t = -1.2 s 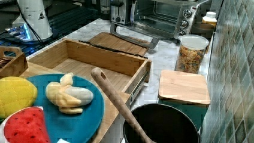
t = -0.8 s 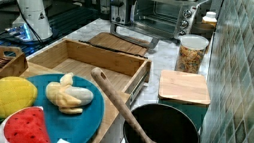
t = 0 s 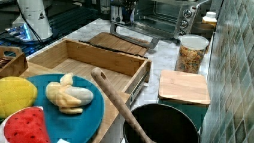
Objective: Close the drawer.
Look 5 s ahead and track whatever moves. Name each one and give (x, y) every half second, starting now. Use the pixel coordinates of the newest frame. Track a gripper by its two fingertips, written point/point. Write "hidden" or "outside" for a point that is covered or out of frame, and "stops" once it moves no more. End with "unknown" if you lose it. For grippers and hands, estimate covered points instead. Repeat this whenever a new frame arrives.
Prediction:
wooden drawer with black handle: (92, 70) (92, 70) (92, 70) (92, 70) (92, 70) (92, 71) (87, 75) (74, 87) (62, 99) (52, 109) (52, 109)
black robot gripper: (125, 23)/(127, 23) (125, 30)/(127, 29) (125, 36)/(127, 36) (125, 43)/(127, 42) (122, 48)/(124, 47) (119, 52)/(121, 51) (114, 59)/(116, 57) (104, 68)/(106, 67) (95, 77)/(97, 76) (87, 85)/(90, 83) (87, 85)/(90, 83)

